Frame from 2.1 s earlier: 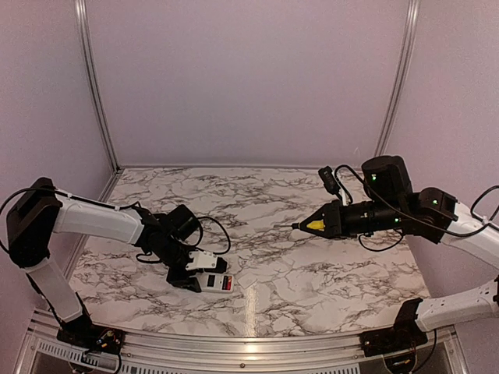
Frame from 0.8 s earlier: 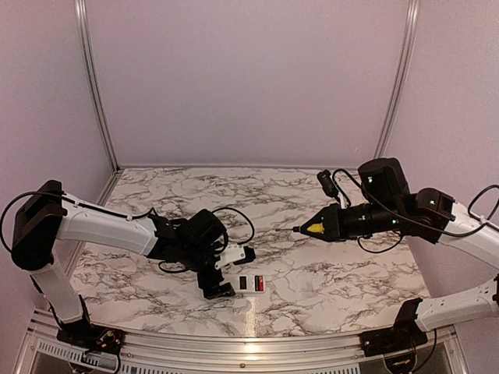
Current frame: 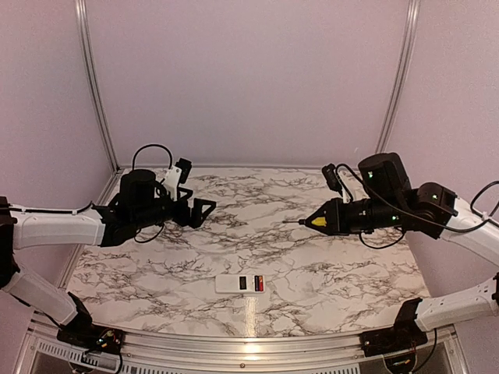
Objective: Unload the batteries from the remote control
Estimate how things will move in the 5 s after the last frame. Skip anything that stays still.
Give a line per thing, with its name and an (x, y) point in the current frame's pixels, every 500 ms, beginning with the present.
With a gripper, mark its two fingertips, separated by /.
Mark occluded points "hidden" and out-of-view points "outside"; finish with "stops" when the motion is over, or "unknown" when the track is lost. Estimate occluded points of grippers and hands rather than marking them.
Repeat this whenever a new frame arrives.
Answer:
white remote control: (240, 284) (240, 284) (240, 284) (241, 284) (242, 284) (234, 266) (218, 254) (216, 255) (214, 258) stops
yellow-handled screwdriver: (311, 221) (321, 217) (324, 222) (327, 224) (329, 225) (313, 223) (281, 221) (267, 228) (260, 231) (258, 235) (255, 238)
red battery: (261, 284) (261, 284) (261, 284) (262, 284) (263, 284) (255, 266) (239, 253) (238, 255) (236, 259) stops
robot's left gripper: (193, 194)/(216, 206) (214, 241)/(217, 272) (230, 268)/(227, 299) (233, 269)/(232, 297) (239, 275)/(238, 292) (231, 251)/(231, 271) (214, 245)/(214, 265) (211, 246)/(212, 266) (210, 249)/(210, 270) stops
robot's right gripper: (306, 223)/(309, 223) (315, 217)/(318, 218) (320, 222)/(323, 223) (325, 224)/(328, 225) (324, 225)/(327, 226) (310, 220)/(313, 220) (278, 225)/(281, 222) (262, 231)/(264, 227) (257, 236)/(258, 232) (256, 242)/(257, 238) (254, 242)/(255, 238)

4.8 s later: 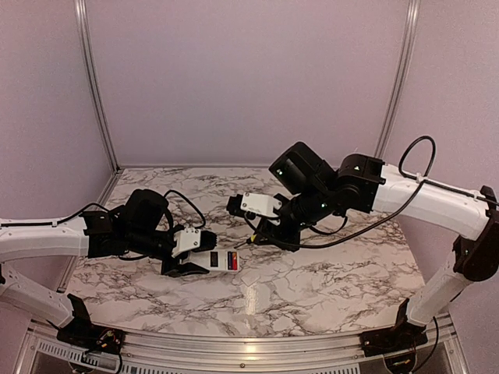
yellow-handled screwdriver: (257, 237) (252, 240) (250, 242) (249, 243) (248, 244) (247, 248) (244, 252) (246, 252) (252, 250) (253, 247) (255, 246)
red battery: (235, 261) (235, 261) (235, 262) (234, 263) (234, 264) (232, 268) (232, 271) (233, 269) (236, 266) (237, 264) (239, 262)
robot's right gripper: (255, 243)/(256, 238) (251, 247)/(252, 243) (248, 246)/(249, 242) (248, 247)/(249, 243) (248, 248)/(249, 243) (245, 254)/(246, 250) (241, 258)/(242, 254) (241, 258)/(242, 254) (251, 256)/(252, 252) (252, 252)/(254, 248) (254, 249)/(255, 245)

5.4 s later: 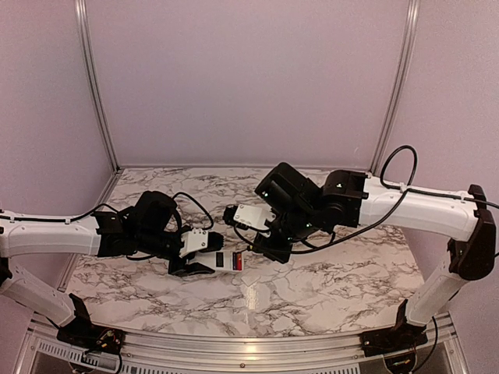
white remote control: (218, 260) (217, 261) (215, 264) (212, 270) (208, 278) (205, 281) (204, 282) (204, 264) (208, 232) (206, 227) (197, 229)
yellow-handled screwdriver: (256, 245) (257, 247) (254, 249) (252, 256) (250, 264) (245, 267) (244, 268) (240, 278) (238, 294) (245, 286) (255, 253)
red battery: (239, 262) (239, 262) (236, 266) (232, 273) (229, 282) (225, 286) (223, 287) (225, 283) (229, 277) hidden (233, 239)
robot's left gripper: (214, 251)/(213, 271) (214, 251)/(213, 271) (212, 255)/(210, 274) (209, 260)/(207, 280) (206, 267)/(203, 286) (203, 269)/(199, 288) (203, 268)/(198, 287) (202, 268)/(197, 286) (210, 219)/(211, 239) (206, 218)/(208, 237) (193, 223)/(197, 242)
robot's right gripper: (255, 249)/(257, 245) (258, 249)/(259, 245) (254, 254)/(255, 249) (250, 261)/(251, 257) (248, 270)/(248, 266) (242, 274)/(243, 270) (242, 275)/(242, 271) (240, 276)/(240, 272) (240, 302)/(240, 298) (244, 297)/(244, 293) (255, 256)/(256, 253)

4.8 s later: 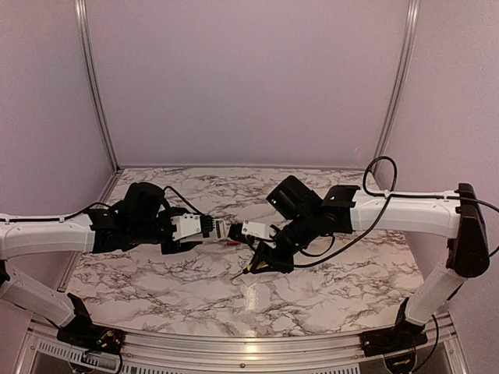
white remote control: (200, 230) (190, 228) (182, 228) (182, 230) (184, 233) (188, 237) (187, 241) (186, 248) (196, 239) (212, 233) (227, 236)
yellow-handled screwdriver: (253, 267) (258, 228) (247, 199) (244, 207) (254, 213) (262, 212) (272, 209) (277, 204) (299, 199) (312, 202) (304, 207)
red battery: (233, 243) (232, 232) (232, 222) (232, 217) (239, 229) (247, 244) (251, 252) stops
robot's left gripper: (198, 222)/(201, 241) (184, 219)/(189, 239) (172, 221)/(180, 240) (172, 223)/(180, 242) (175, 228)/(182, 247) (180, 230)/(186, 249) (179, 234)/(184, 254) (178, 242)/(182, 262) (188, 232)/(194, 251) (206, 227)/(211, 246) (221, 229)/(225, 249)
robot's right gripper: (252, 271)/(252, 267) (254, 230)/(256, 228) (244, 201)/(246, 199) (240, 210)/(242, 209) (253, 218)/(256, 218) (259, 215)/(262, 214) (270, 205)/(273, 204) (280, 205)/(284, 205) (294, 201)/(298, 201) (305, 202)/(308, 202) (299, 208)/(301, 208)

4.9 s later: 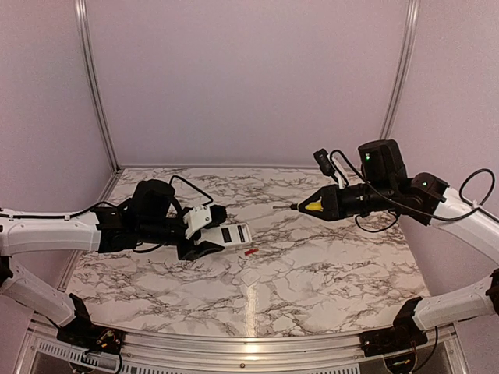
white remote control: (225, 235) (237, 238) (239, 238) (240, 238) (240, 243) (237, 255) (236, 268) (236, 280) (235, 288) (233, 296) (233, 300)
yellow-handled screwdriver: (305, 206) (297, 211) (294, 219) (290, 228) (287, 237) (286, 251) (285, 265) (285, 278) (284, 286) (283, 294) (282, 300)
robot's left gripper: (218, 228)/(222, 248) (230, 231)/(234, 250) (234, 231)/(238, 251) (236, 229)/(240, 249) (233, 235)/(236, 255) (231, 246)/(233, 266) (231, 259)/(232, 279) (229, 270)/(231, 289) (230, 279)/(232, 297) (228, 288)/(230, 305) (227, 293)/(229, 309)
robot's right gripper: (300, 208)/(302, 208) (291, 213)/(293, 213) (285, 224)/(288, 224) (285, 231)/(287, 231) (281, 241)/(283, 241) (280, 254)/(281, 254) (280, 268)/(281, 268) (279, 281)/(280, 281) (279, 289)/(280, 290) (277, 296)/(278, 297) (276, 303)/(277, 304)

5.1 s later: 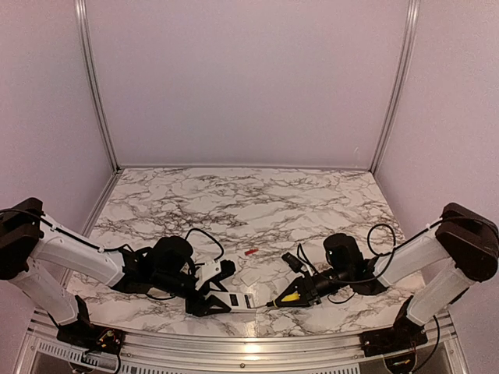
white remote control: (232, 301) (233, 302) (235, 302) (239, 302) (241, 301) (239, 303) (238, 304) (242, 301) (239, 314) (238, 308) (237, 307)
yellow-handled screwdriver: (281, 301) (282, 301) (287, 300) (291, 300) (292, 300) (288, 301) (286, 301) (289, 292) (283, 265) (288, 287) (288, 296)
robot's left gripper: (226, 293)/(229, 309) (226, 295)/(229, 310) (230, 296)/(233, 310) (234, 298)/(236, 311) (236, 296)/(238, 309) (233, 300)/(235, 312) (232, 300)/(235, 313) (237, 297)/(240, 309) (233, 311)/(234, 323) (232, 301)/(233, 316) (232, 300)/(233, 315)
robot's right gripper: (276, 303)/(277, 304) (275, 301)/(276, 302) (281, 302)/(281, 302) (285, 304)/(285, 304) (287, 300)/(288, 300) (281, 303)/(282, 302) (280, 302)/(281, 301) (285, 293)/(286, 293) (276, 264)/(278, 263) (282, 290)/(284, 289) (282, 298)/(284, 298)

